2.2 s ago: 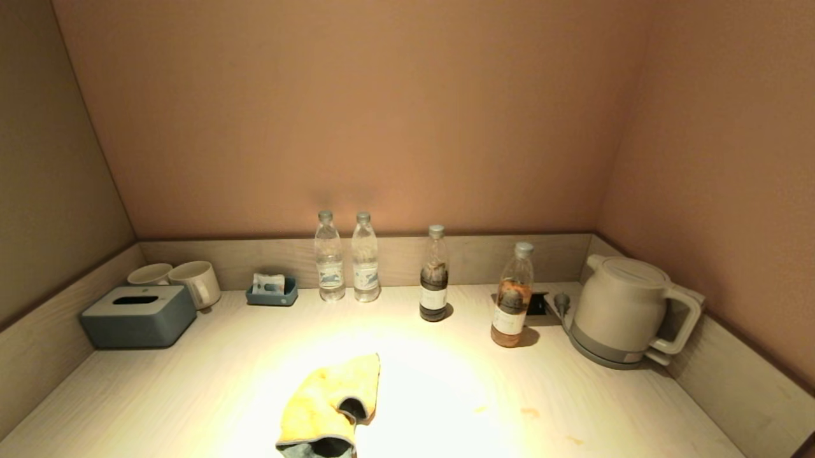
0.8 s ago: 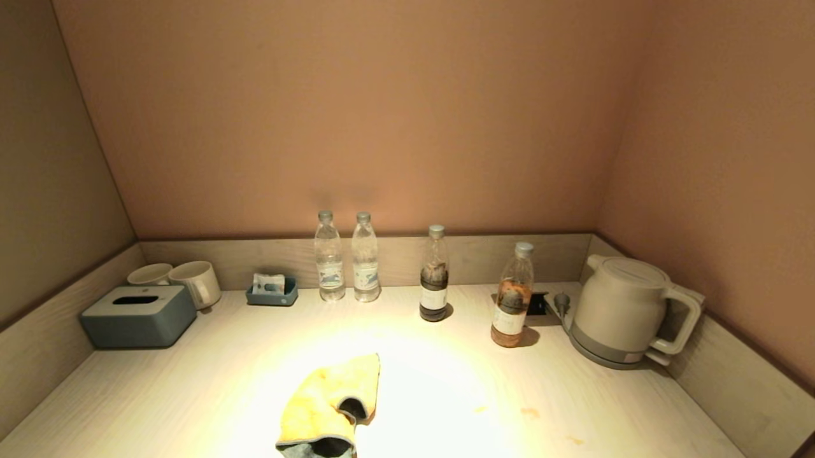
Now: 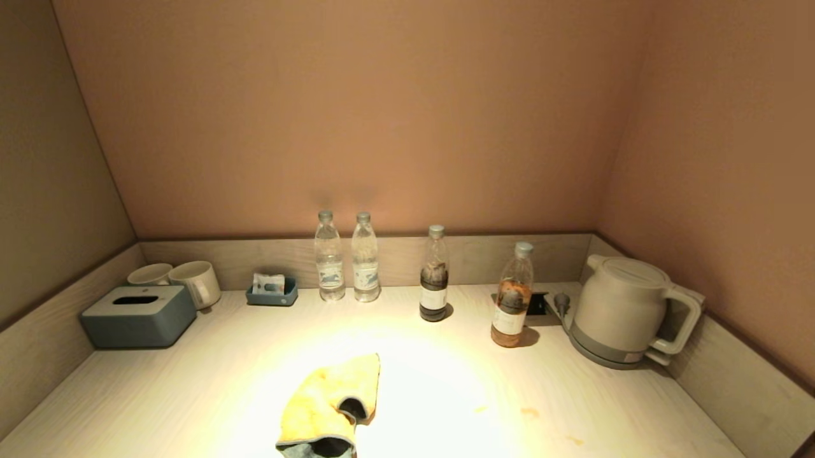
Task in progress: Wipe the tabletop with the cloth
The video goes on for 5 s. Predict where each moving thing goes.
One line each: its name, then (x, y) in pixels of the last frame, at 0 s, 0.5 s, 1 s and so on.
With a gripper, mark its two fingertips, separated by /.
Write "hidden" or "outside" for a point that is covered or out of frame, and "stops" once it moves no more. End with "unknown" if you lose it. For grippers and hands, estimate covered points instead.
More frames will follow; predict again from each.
robot's right gripper: outside outside outside outside outside outside (576, 281)/(577, 281) (436, 298)/(436, 298) (412, 310)/(412, 310) (398, 322)/(398, 322) (369, 343)/(369, 343)

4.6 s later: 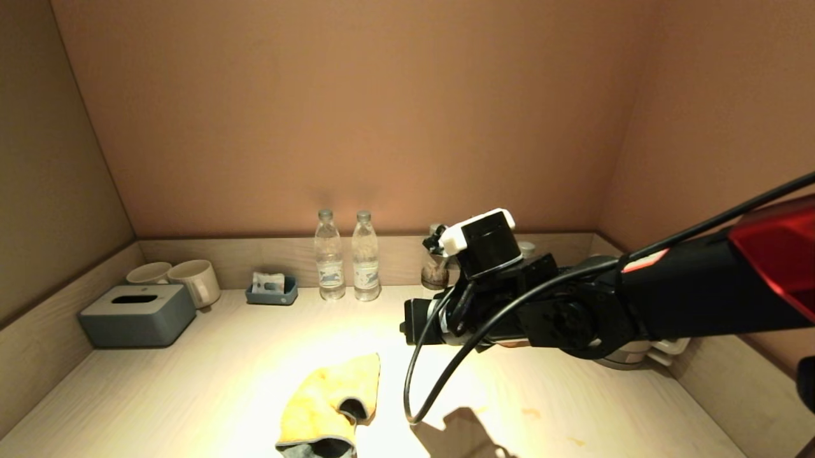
yellow and grey cloth: (329, 407) (329, 407) (329, 407) (329, 407) (329, 408) (329, 408) (329, 411) (330, 410) (358, 378) (411, 326) (501, 328)
robot's right gripper: (396, 324)/(397, 324) (360, 352)/(360, 352) (333, 383)/(361, 377) (303, 421)/(353, 403) (286, 419)/(344, 399) (287, 418)/(346, 398) (304, 418)/(336, 407) (319, 409)/(321, 408) (334, 365)/(336, 365) (399, 301)/(401, 301) (487, 304)/(488, 304)

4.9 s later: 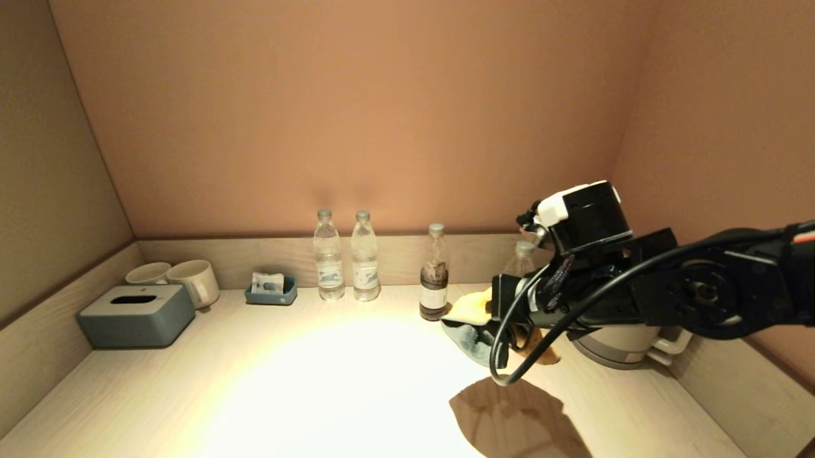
yellow and grey cloth: (497, 326) (528, 342) (565, 384) (592, 418) (598, 424) (598, 428) (589, 431) (574, 428) (541, 413) (496, 406) (453, 418)
robot's right gripper: (479, 303)/(481, 303) (523, 315)/(524, 315) (560, 353)/(561, 354) (591, 394)/(593, 395) (596, 403)/(598, 404) (589, 400)/(591, 401) (571, 407)/(572, 408) (541, 420)/(542, 420) (499, 389)/(500, 389) (458, 380)/(459, 380) (410, 408)/(411, 408)

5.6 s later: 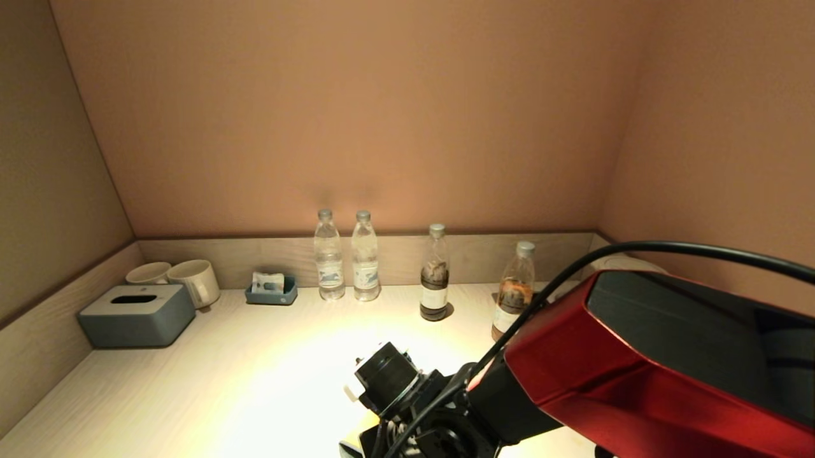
yellow and grey cloth: (405, 439) (456, 425) (500, 418) (524, 419) (549, 423) (557, 420) (546, 401) (461, 396) (399, 404) (399, 407) (438, 406)
robot's right gripper: (378, 437)/(379, 436) (456, 437)/(458, 436) (514, 435)/(516, 435) (538, 436)/(540, 436) (574, 449)/(576, 449) (584, 447)/(586, 447) (558, 388)/(560, 388) (438, 355)/(439, 355) (366, 379)/(367, 378) (377, 411)/(378, 411) (444, 408)/(445, 408)

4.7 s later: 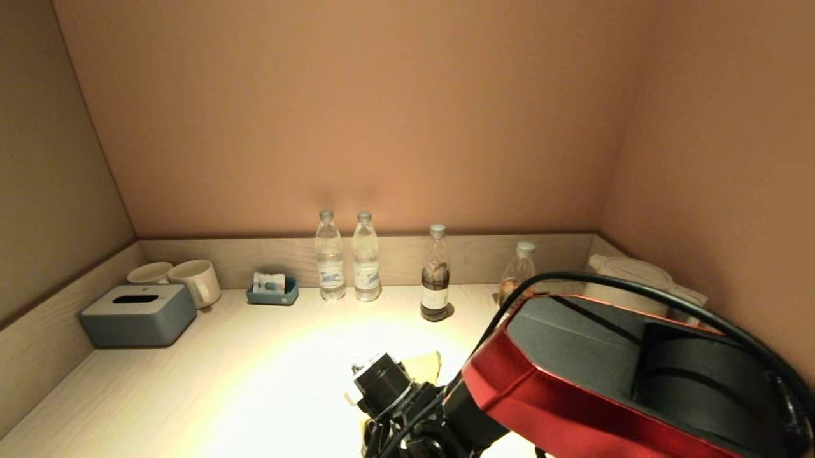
yellow and grey cloth: (407, 407) (467, 404) (547, 396) (598, 410) (595, 420) (590, 428) (554, 419) (517, 418) (477, 418) (442, 414) (413, 407)
robot's right gripper: (402, 415)/(403, 414) (472, 398)/(473, 398) (560, 377)/(562, 377) (605, 397)/(607, 397) (620, 433)/(622, 434) (576, 438)/(577, 438) (536, 426)/(537, 426) (491, 413)/(493, 413) (439, 411)/(440, 410) (412, 401)/(413, 400) (383, 389)/(384, 388)

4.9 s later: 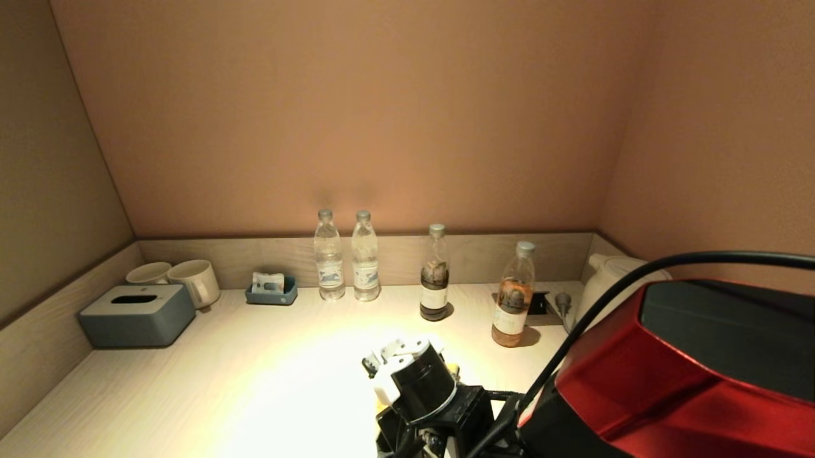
yellow and grey cloth: (418, 411) (408, 389) (512, 265) (575, 288) (639, 312) (648, 349) (651, 382) (653, 396) (651, 396) (645, 399) (639, 404)
robot's right gripper: (392, 391)/(393, 391) (387, 350)/(388, 349) (505, 237)/(506, 236) (648, 213)/(650, 213) (657, 274)/(659, 274) (639, 315)/(641, 316) (642, 344)/(644, 345) (642, 354)/(644, 355) (628, 350)/(655, 360) (604, 336)/(658, 354) (589, 328)/(656, 347)

